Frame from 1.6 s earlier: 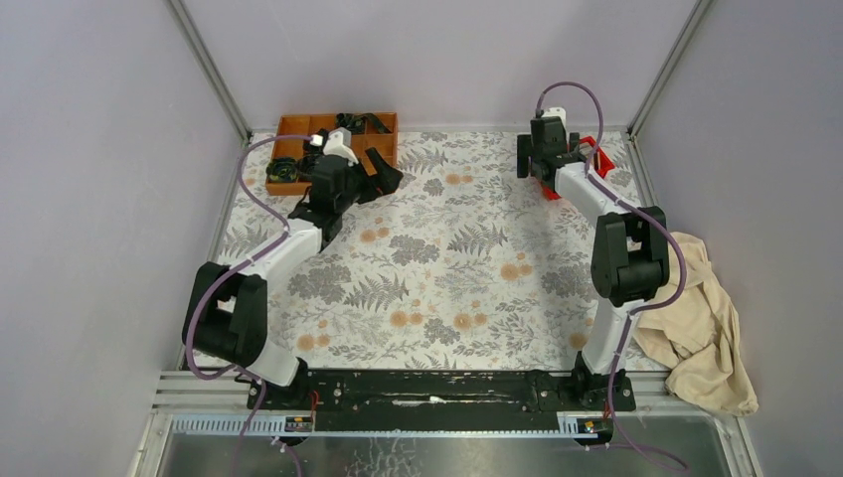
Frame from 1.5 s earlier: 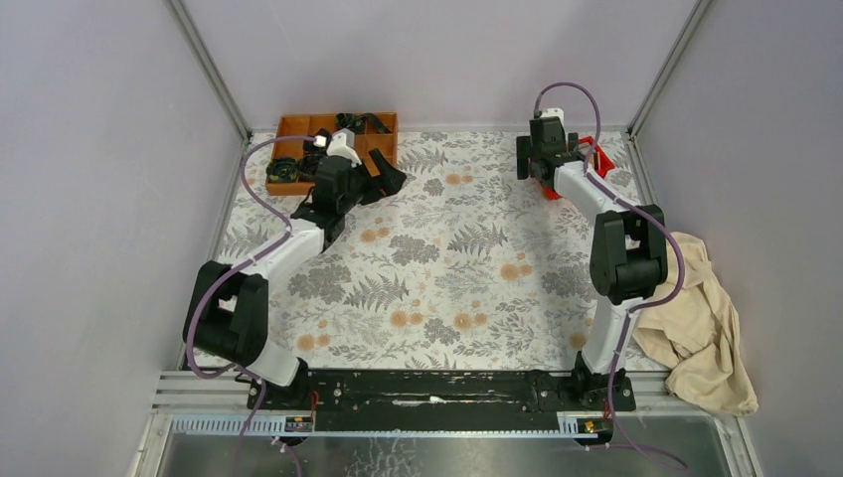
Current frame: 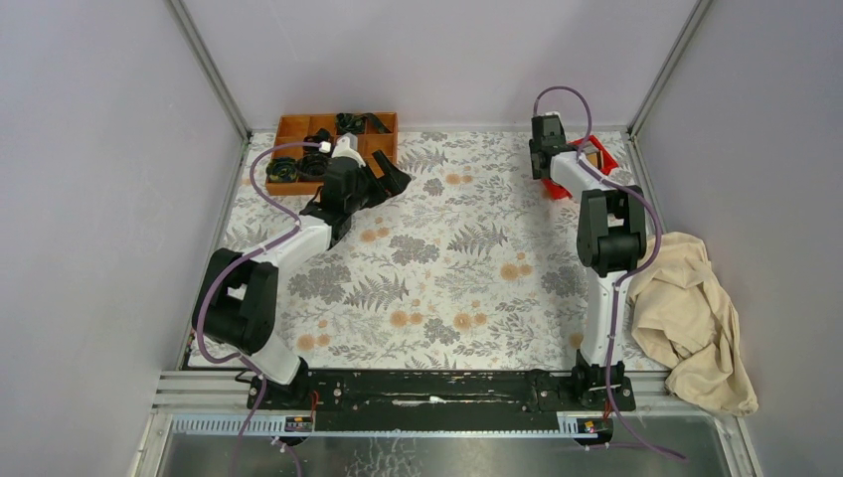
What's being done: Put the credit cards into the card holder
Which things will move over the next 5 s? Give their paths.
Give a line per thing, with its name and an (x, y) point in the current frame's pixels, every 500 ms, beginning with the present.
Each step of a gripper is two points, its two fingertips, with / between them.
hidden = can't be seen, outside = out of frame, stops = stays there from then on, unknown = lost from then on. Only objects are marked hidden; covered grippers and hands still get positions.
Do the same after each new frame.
robot's left gripper: (380, 188)/(405, 176) (380, 188)/(405, 175) (379, 184)/(404, 171) (364, 190)/(388, 174) (352, 219)/(372, 199) (355, 229)/(373, 208) (359, 243)/(376, 224) (382, 269)/(389, 262) (394, 284)/(397, 282) (400, 290)/(402, 289) (400, 292)/(402, 291)
robot's right gripper: (547, 173)/(559, 172) (552, 169)/(555, 169) (547, 153)/(550, 152) (499, 193)/(502, 192) (437, 249)/(439, 247) (409, 302)/(414, 288) (409, 308)/(424, 289) (409, 294)/(424, 283) stops

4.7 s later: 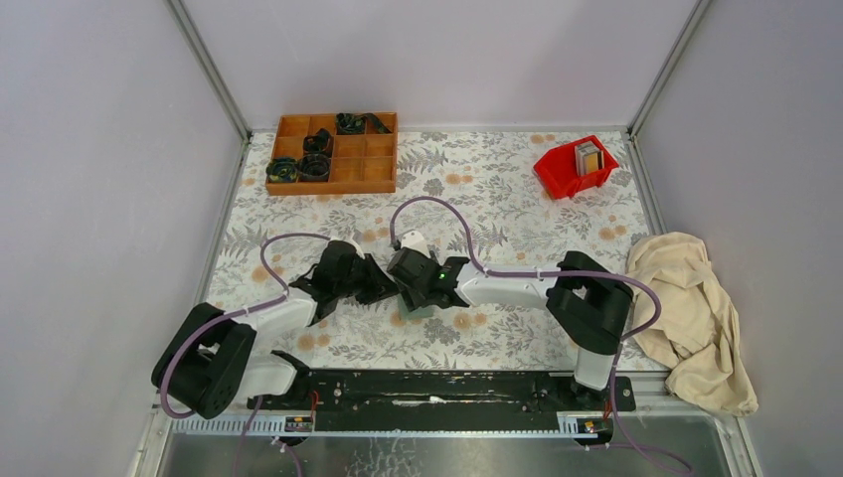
robot's left gripper: (400, 290)/(402, 289) (403, 292)/(405, 292) (406, 293)/(407, 292) (409, 291)/(409, 291) (412, 291)/(412, 291) (413, 292)/(413, 292) (416, 292)/(416, 292) (416, 293)/(416, 293) (401, 284)/(411, 280) (402, 252)/(428, 246) (406, 253)/(433, 252)
robot's right gripper: (412, 297)/(430, 288) (411, 295)/(429, 285) (414, 292)/(431, 283) (421, 289)/(433, 281) (425, 288)/(440, 278) (430, 289)/(437, 284) (434, 290)/(437, 288) (457, 290)/(458, 289) (468, 272)/(479, 268) (502, 191)/(522, 193) (516, 154)/(538, 160)

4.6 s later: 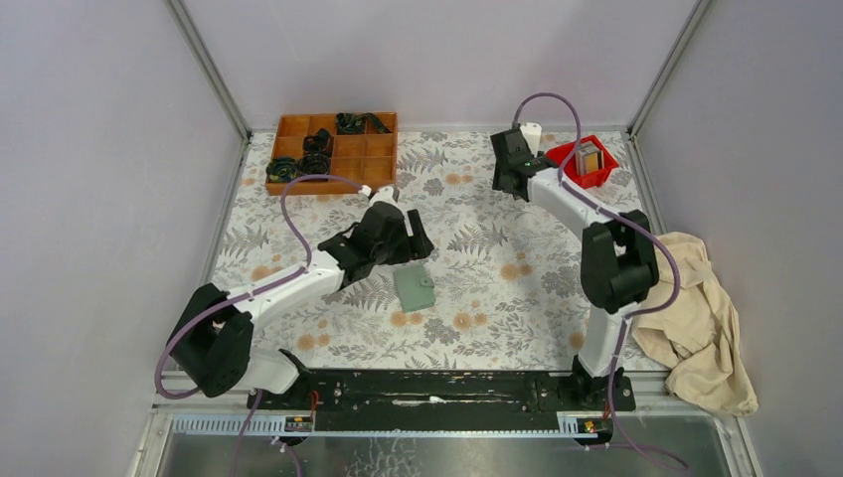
red plastic bin: (576, 167) (576, 167) (576, 167) (575, 158) (570, 152) (519, 179) (464, 202) (438, 208) (425, 211) (420, 215) (422, 218)
yellow credit card: (593, 159) (593, 159) (593, 159) (588, 151) (580, 145) (525, 163) (466, 188) hidden hidden hidden hidden
robot's left gripper: (404, 251)/(431, 246) (404, 255)/(432, 254) (400, 252)/(427, 250) (400, 255)/(425, 252) (398, 253)/(423, 249) (388, 253)/(414, 247) (371, 274)/(398, 265) (359, 286)/(384, 270) (372, 279)/(389, 260) (368, 285)/(383, 268) (367, 282)/(382, 262)
robot's right gripper: (507, 183)/(527, 186) (519, 148)/(541, 154) (532, 150)/(552, 156) (545, 153)/(560, 157) (543, 161)/(548, 162) (498, 192)/(501, 192) (441, 224)/(444, 223) (421, 229)/(424, 228) (408, 235)/(411, 234) (402, 240)/(416, 234) (395, 221)/(426, 205)

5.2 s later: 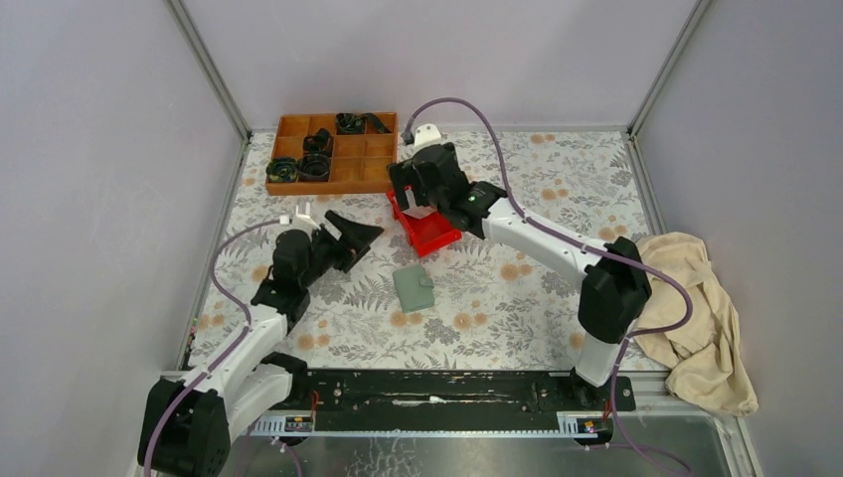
robot's right gripper: (401, 190)/(436, 176) (401, 186)/(431, 170) (402, 191)/(429, 179) (402, 195)/(427, 188) (400, 204)/(424, 199) (403, 202)/(422, 199) (406, 202)/(419, 200) (403, 201)/(413, 199) (404, 202)/(412, 199) (409, 196)/(413, 194) (419, 194)/(419, 194)

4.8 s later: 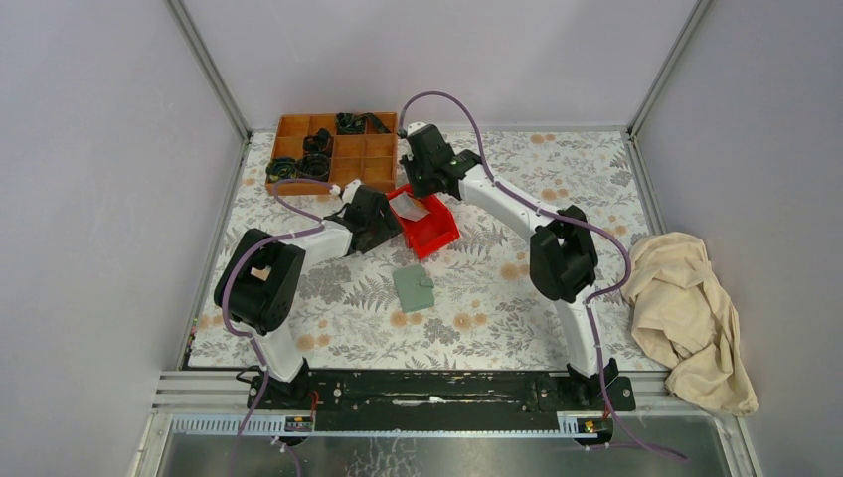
robot's right gripper: (414, 191)/(415, 190) (412, 200)/(426, 195) (399, 204)/(417, 199) (400, 207)/(418, 204) (401, 205)/(413, 204) (400, 205)/(410, 203) (399, 204)/(407, 202) (400, 202)/(405, 201) (413, 197)/(416, 196) (397, 200)/(414, 195) (397, 207)/(411, 202)

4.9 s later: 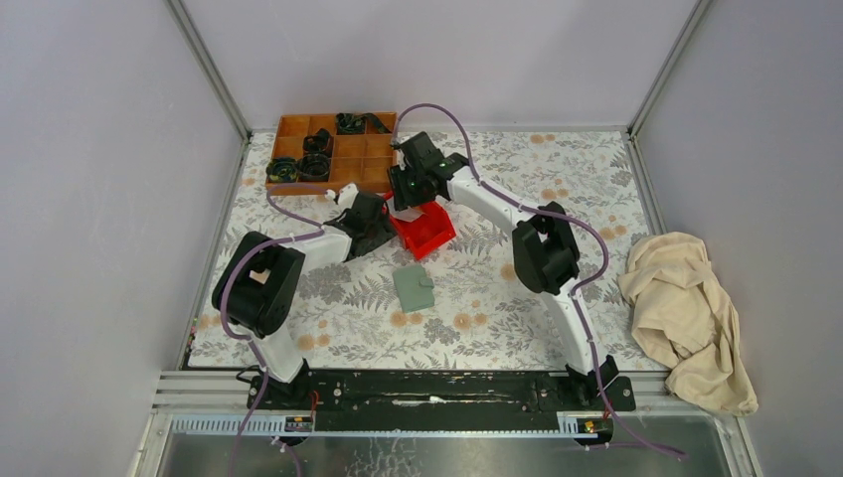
yellow credit card: (412, 208) (412, 208) (412, 208) (414, 208) (416, 206) (420, 200) (427, 205) (423, 240) (421, 257) (417, 255) (415, 253)
robot's left gripper: (373, 241)/(389, 231) (377, 236)/(388, 229) (380, 235)/(389, 228) (381, 234)/(390, 227) (381, 234)/(390, 227) (377, 237)/(388, 230) (361, 235)/(390, 219) (385, 229)/(412, 226) (403, 239)/(421, 241) (413, 250)/(420, 251) (418, 250)/(418, 250)
robot's right gripper: (397, 207)/(411, 203) (400, 207)/(414, 203) (403, 207)/(410, 205) (407, 206)/(410, 205) (409, 203)/(411, 203) (424, 191)/(424, 191) (434, 193)/(434, 193) (430, 228)/(430, 228) (433, 246)/(433, 246) stops

